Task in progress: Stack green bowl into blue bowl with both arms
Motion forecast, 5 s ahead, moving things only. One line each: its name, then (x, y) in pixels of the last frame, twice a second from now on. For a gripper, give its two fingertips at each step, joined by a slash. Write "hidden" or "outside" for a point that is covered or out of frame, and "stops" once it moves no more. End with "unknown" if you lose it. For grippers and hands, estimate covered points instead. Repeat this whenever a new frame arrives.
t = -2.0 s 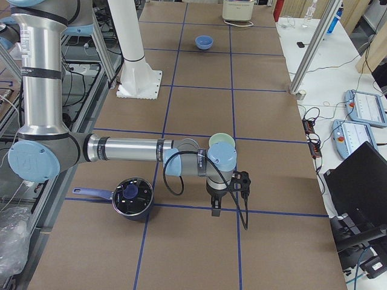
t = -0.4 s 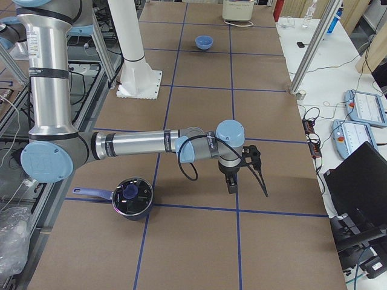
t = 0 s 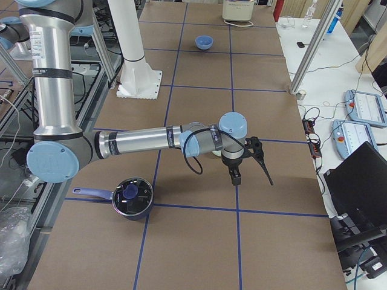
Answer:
blue bowl: (204, 42) (204, 42) (204, 42) (203, 43) (205, 44) (210, 47) (214, 51) (210, 67) (207, 82) stops
robot's left gripper: outside (224, 9)/(221, 13) (213, 29)/(211, 32) (209, 37)/(206, 40) (208, 39)/(207, 40) (209, 38)/(209, 38) (215, 47)/(215, 48) (213, 69)/(213, 69) (208, 75)/(208, 75) stops
robot's right gripper: (229, 163)/(235, 182) (232, 151)/(238, 169) (232, 147)/(238, 164) stops

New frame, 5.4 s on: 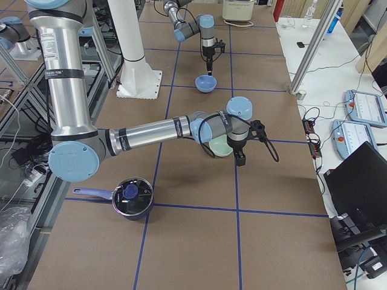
green bowl: (221, 144) (221, 144) (221, 144) (221, 144) (221, 144) (221, 144) (222, 142) (223, 121) (225, 95) (223, 81) (216, 80)
robot's left gripper: (212, 70)/(211, 74) (224, 42)/(223, 48) (234, 8)/(231, 15) outside outside outside stops
robot's right gripper: (232, 146)/(238, 164) (232, 143)/(239, 160) (231, 135)/(237, 151) (228, 132)/(234, 147) (225, 137)/(231, 151) (224, 148)/(229, 160) (225, 153)/(225, 154) (228, 141)/(229, 142) (230, 108)/(230, 109) (218, 83)/(218, 83) (209, 82)/(209, 82)

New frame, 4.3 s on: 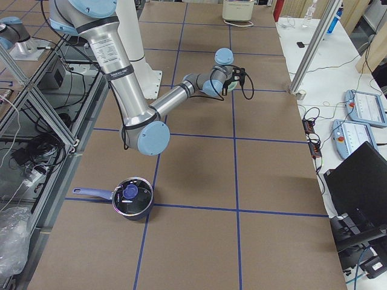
green bowl: (226, 82) (220, 81) (213, 79) (207, 78) (207, 80) stops
robot's right gripper: (225, 93)/(225, 93) (212, 80)/(212, 81) (207, 84)/(207, 85) (206, 86)/(206, 86) (206, 87)/(206, 87) (207, 83)/(207, 89) (217, 79)/(216, 90) (236, 91)/(237, 103) (249, 120)/(254, 135) (237, 162)/(242, 181) (213, 190)/(214, 212)

